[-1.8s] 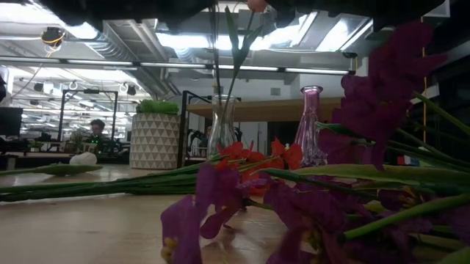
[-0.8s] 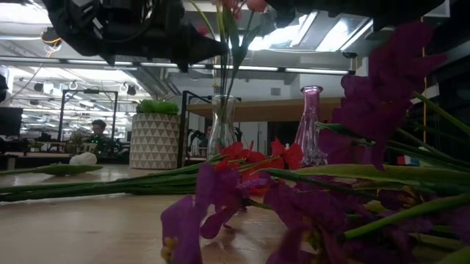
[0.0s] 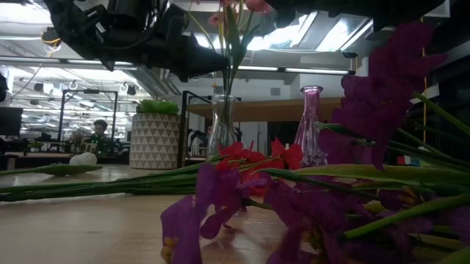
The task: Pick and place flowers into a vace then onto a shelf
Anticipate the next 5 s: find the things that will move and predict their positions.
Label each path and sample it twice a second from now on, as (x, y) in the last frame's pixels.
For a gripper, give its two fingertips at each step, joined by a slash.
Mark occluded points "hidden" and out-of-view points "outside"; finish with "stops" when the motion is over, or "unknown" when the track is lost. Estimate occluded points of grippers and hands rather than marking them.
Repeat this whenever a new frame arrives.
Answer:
pink blossom sprig: (223, 51) (206, 59) stops
robot's left gripper: (226, 64)/(227, 61) (205, 53)/(206, 51) (162, 36)/(160, 33) (136, 18)/(132, 15) (138, 11)/(137, 11) (144, 35)/(143, 35) (154, 19)/(154, 19) (149, 16)/(148, 16) (152, 20)/(152, 20) stops

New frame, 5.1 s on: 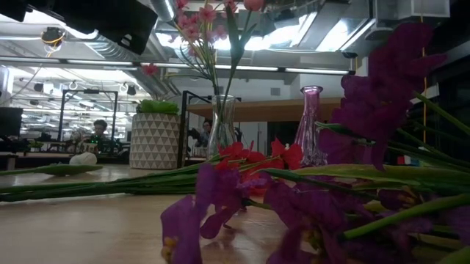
purple flower bunch: (360, 176) (360, 176) (358, 176) (325, 149) (313, 47) (313, 9) (307, 18) (259, 16) (221, 17) (209, 18) (209, 18)
robot's left gripper: (153, 20)/(152, 20) (152, 20)/(152, 20) (152, 20)/(152, 20) (152, 22)/(151, 21) (153, 15)/(153, 15) (158, 18)/(158, 17) outside outside outside outside outside
robot's right gripper: outside outside outside outside (427, 38)/(426, 39) outside outside outside outside outside outside

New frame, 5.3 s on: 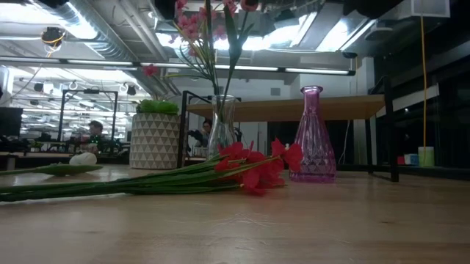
purple flower bunch: (209, 18) (209, 18) (201, 17) (178, 15) (161, 16) (162, 18) (188, 19) (216, 26) (219, 32) (221, 37) (220, 40)
robot's left gripper: outside outside outside outside outside outside outside (219, 13)/(219, 12) (223, 30)/(224, 30) (223, 46)/(223, 46) (222, 51)/(223, 50)

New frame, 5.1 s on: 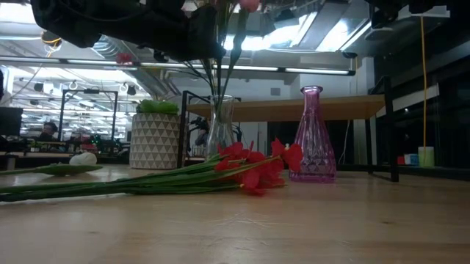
purple flower bunch: (220, 40) (219, 41) (215, 44) (211, 47) (209, 48) stops
robot's left gripper: (222, 51)/(224, 51) (219, 53)/(227, 51) (213, 50)/(222, 48) (205, 51)/(212, 49) (200, 61)/(205, 61) (178, 42)/(180, 41) (150, 24)/(144, 18) (105, 30)/(104, 30) (52, 95)/(52, 95) (54, 106)/(54, 105) (40, 137)/(48, 133)
robot's right gripper: outside outside outside outside outside outside outside outside (336, 9)/(336, 9) (336, 13)/(336, 13) (338, 23)/(338, 23)

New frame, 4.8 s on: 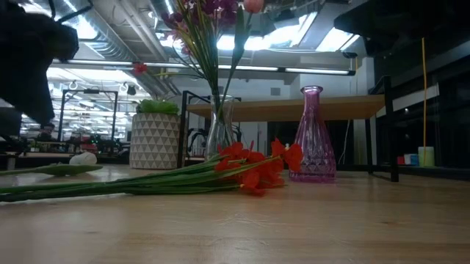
white tulip: (59, 167) (59, 167) (59, 167) (70, 169) (79, 147) (77, 104) (64, 54) (69, 33) (78, 31) (110, 30) (145, 29)
robot's left gripper: (48, 123)/(52, 119) (36, 153)/(47, 152) (27, 174)/(39, 174) (23, 181)/(24, 181) (18, 159)/(18, 159) (35, 109)/(35, 108) (60, 31)/(59, 31) outside outside outside outside
robot's right gripper: (337, 17)/(337, 17) (339, 24)/(339, 24) (339, 25)/(339, 25) (339, 26)/(339, 26) (339, 26)/(339, 26) (338, 21)/(338, 21) (337, 16)/(337, 16) outside outside outside outside

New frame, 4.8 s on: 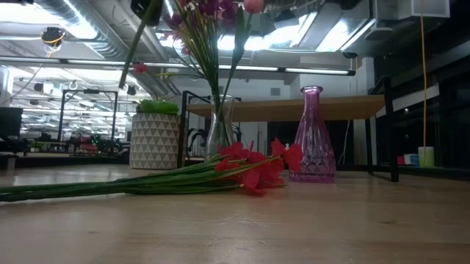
purple flower bunch: (207, 48) (207, 48) (207, 48) (208, 49) (208, 50) (210, 52) (211, 55) stops
white tulip: (141, 29) (152, 28) (163, 26) (174, 28) (184, 30) (187, 31) (186, 29) (197, 23) (239, 22) (292, 30) (313, 29)

